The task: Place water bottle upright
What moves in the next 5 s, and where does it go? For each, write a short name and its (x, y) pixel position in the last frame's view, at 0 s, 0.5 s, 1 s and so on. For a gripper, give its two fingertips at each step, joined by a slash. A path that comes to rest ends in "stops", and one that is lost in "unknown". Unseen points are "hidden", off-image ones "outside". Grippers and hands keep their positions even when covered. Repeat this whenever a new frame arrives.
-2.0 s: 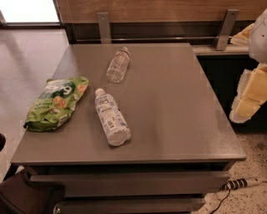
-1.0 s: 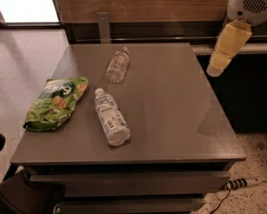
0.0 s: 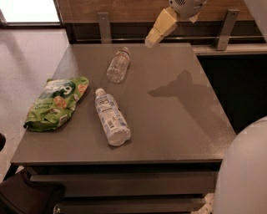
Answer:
robot gripper with yellow fingers: (149, 45)/(193, 22) (146, 45)/(192, 23) (140, 47)/(189, 29) (127, 49)/(178, 37) (115, 49)/(164, 40) (110, 48)/(161, 45) (108, 49)/(160, 51) (107, 51)/(157, 55) (104, 54)/(153, 59) (102, 57)/(150, 63) (106, 62)/(141, 66)

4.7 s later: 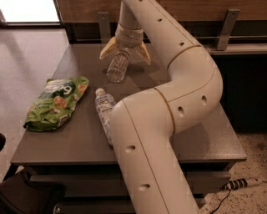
clear plastic water bottle: (118, 66) (121, 65) (120, 64) (119, 63) (121, 61) (124, 58) (127, 55) (137, 54) (147, 53) (145, 42) (140, 31)
robot gripper with yellow fingers: (101, 59)/(149, 64) (109, 64)/(136, 66) (110, 65)/(130, 66) (109, 64)/(129, 66) (111, 62)/(130, 63) (114, 59)/(133, 60) (116, 56)/(136, 56) (126, 56)/(147, 55) (136, 57)/(157, 54) (135, 45)/(145, 39) (130, 35)/(137, 28)

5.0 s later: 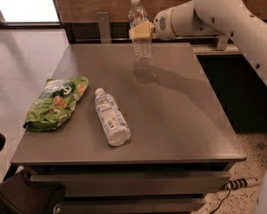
clear plastic water bottle: (140, 31) (140, 17) (139, 15) (130, 21) (123, 26) (116, 34) (112, 41) (111, 44) (108, 46) (111, 50) (113, 51)
robot gripper with yellow fingers: (130, 35)/(137, 28) (129, 22)/(135, 17) (128, 22)/(134, 16) (121, 29)/(126, 21) (114, 35)/(120, 25) (108, 43)/(114, 33) (104, 50)/(110, 39) (102, 52)/(109, 42) (100, 54)/(106, 43) (102, 57)/(109, 47) (103, 59)/(111, 49)

